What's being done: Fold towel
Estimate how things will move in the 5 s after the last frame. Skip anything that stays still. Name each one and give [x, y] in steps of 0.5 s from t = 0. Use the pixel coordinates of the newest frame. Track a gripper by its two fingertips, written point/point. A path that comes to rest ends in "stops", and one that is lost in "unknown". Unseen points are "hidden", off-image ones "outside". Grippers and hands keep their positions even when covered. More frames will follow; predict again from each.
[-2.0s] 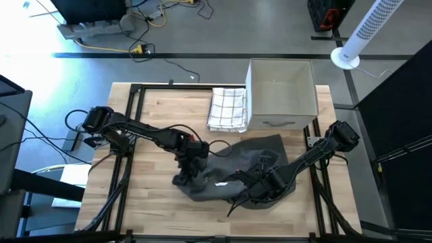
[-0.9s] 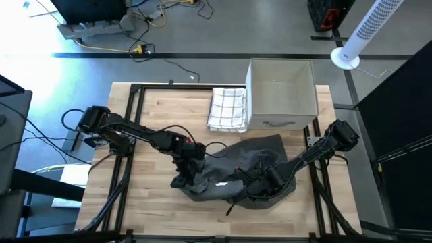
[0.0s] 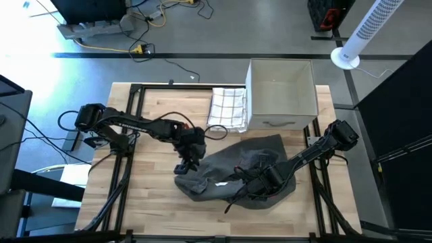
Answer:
dark grey towel: [242, 173] [242, 173] [242, 173] [242, 173] [242, 173] [241, 172] [237, 163] [233, 157] [234, 161] stops
left gripper: [194, 171]/[199, 165] [195, 178]/[200, 171] [193, 186]/[198, 180] [193, 188]/[195, 186] [194, 187]/[196, 185] [191, 164]/[193, 162] [177, 132]/[178, 130] [167, 125]/[168, 123] [180, 151]/[182, 149] [187, 161]/[189, 159] [188, 161]/[190, 157]
right gripper: [225, 180]/[229, 175] [225, 180]/[228, 176] [225, 180]/[227, 177] [225, 180]/[227, 177] [225, 180]/[227, 177] [237, 173]/[238, 170] [257, 164]/[257, 160] [262, 163]/[260, 156] [252, 167]/[250, 157] [244, 165]/[243, 157] [240, 163]/[240, 157]

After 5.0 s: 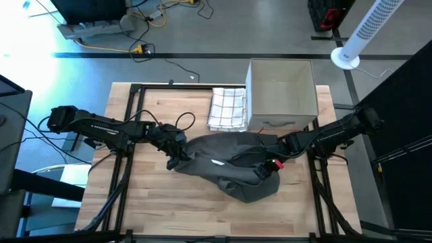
dark grey towel: [234, 163] [234, 163] [234, 163] [234, 161] [225, 151] [211, 148] [210, 159] [210, 167] [217, 180] [223, 183] [236, 166]
left gripper: [188, 161]/[190, 157] [188, 161]/[190, 157] [189, 156]/[191, 154] [186, 138]/[188, 136] [163, 116]/[164, 114] [141, 122]/[142, 120] [114, 133]/[116, 130] [83, 133]/[85, 129] [85, 159]/[87, 156] [88, 150]/[90, 146] [148, 131]/[148, 128]
right gripper: [240, 163]/[240, 157] [238, 161]/[238, 159] [240, 159]/[240, 157] [250, 153]/[250, 150] [268, 149]/[268, 146] [284, 155]/[285, 152] [305, 161]/[306, 157] [326, 168]/[326, 163] [347, 185]/[348, 181] [371, 181]/[371, 177] [328, 141]/[329, 137]

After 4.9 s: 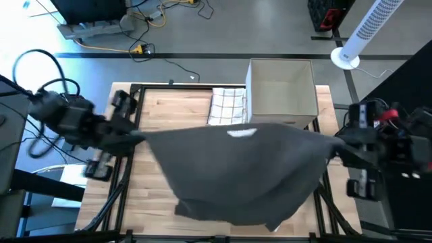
dark grey towel: [238, 170] [227, 147] [213, 138] [210, 151] [207, 163] [206, 168] stops
left gripper: [144, 138]/[145, 135] [161, 104]/[161, 101] [167, 97]/[167, 95] [168, 115]/[168, 113] [169, 133]/[170, 131] [171, 152]/[172, 150] [171, 166]/[173, 164] [171, 172]/[173, 170] [173, 174]/[175, 171] [173, 174]/[175, 171] [174, 162]/[176, 160]
right gripper: [335, 148]/[336, 144] [300, 111]/[301, 109] [284, 115]/[286, 112] [272, 132]/[273, 130] [260, 150]/[261, 147] [239, 162]/[239, 158] [228, 169]/[228, 164] [233, 169]/[231, 162] [236, 169]/[235, 163] [236, 167]/[236, 164] [239, 163]/[238, 160]

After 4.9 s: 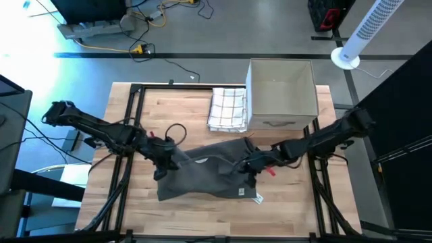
dark grey towel: [206, 171] [205, 164] [202, 157] [211, 173] [219, 190] [240, 199] [228, 195] [225, 210] [227, 223] [243, 211] [221, 177]
left gripper: [177, 169]/[179, 167] [165, 133]/[165, 131] [135, 126]/[136, 123] [118, 146]/[120, 143] [102, 166]/[104, 163] [144, 194]/[146, 190] [119, 194]/[121, 190] [79, 208]/[82, 204] [66, 213]/[69, 209] [110, 190]/[112, 186] [155, 125]/[155, 122]
right gripper: [238, 167]/[237, 164] [244, 148]/[244, 146] [272, 162]/[273, 159] [301, 182]/[302, 179] [329, 202]/[330, 198] [340, 198]/[341, 194] [350, 202]/[351, 198] [377, 231]/[378, 227] [395, 238]/[397, 234] [348, 186]/[350, 182] [293, 141]/[294, 138]

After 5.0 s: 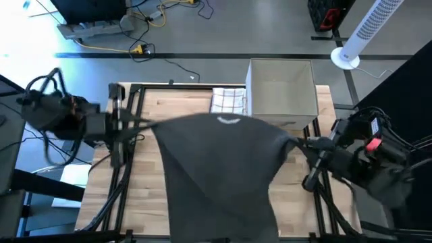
dark grey towel: [221, 177] [220, 161] [220, 167] [220, 173] [220, 179] [220, 182] stops
left gripper: [155, 125]/[155, 122] [173, 119]/[173, 117] [171, 122]/[171, 119] [171, 139]/[172, 137] [171, 156]/[172, 154] [171, 175]/[173, 173] [170, 192]/[172, 190] [167, 202]/[169, 200] [163, 212]/[165, 209] [167, 199]/[172, 193] [171, 185]/[177, 177]
right gripper: [293, 141]/[294, 138] [276, 134]/[277, 131] [279, 135]/[281, 132] [277, 149]/[277, 146] [274, 163]/[274, 160] [271, 179]/[271, 176] [268, 196]/[268, 193] [268, 204]/[267, 201] [267, 213]/[267, 210] [267, 194]/[266, 187] [266, 176]/[264, 167]

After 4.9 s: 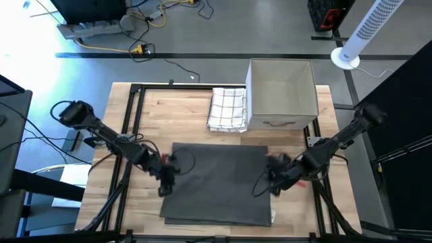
dark grey towel: [217, 184] [217, 184] [217, 184] [217, 184] [217, 184] [217, 184] [217, 184] [218, 182] [221, 164] [223, 178] [225, 184]
left gripper: [170, 188]/[177, 180] [172, 173]/[177, 165] [175, 158]/[176, 150] [177, 143]/[176, 135] [181, 145]/[180, 138] [180, 146]/[180, 142] [175, 150]/[177, 147] [177, 145]/[178, 143] [183, 129]/[184, 127] [176, 154]/[178, 152] [177, 173]/[179, 171]
right gripper: [266, 178]/[265, 169] [265, 167]/[264, 158] [264, 155]/[263, 147] [263, 144]/[263, 136] [258, 146]/[257, 140] [255, 148]/[255, 145] [255, 148]/[255, 145] [257, 145]/[257, 142] [265, 136]/[265, 134] [273, 167]/[273, 164] [274, 189]/[274, 187]

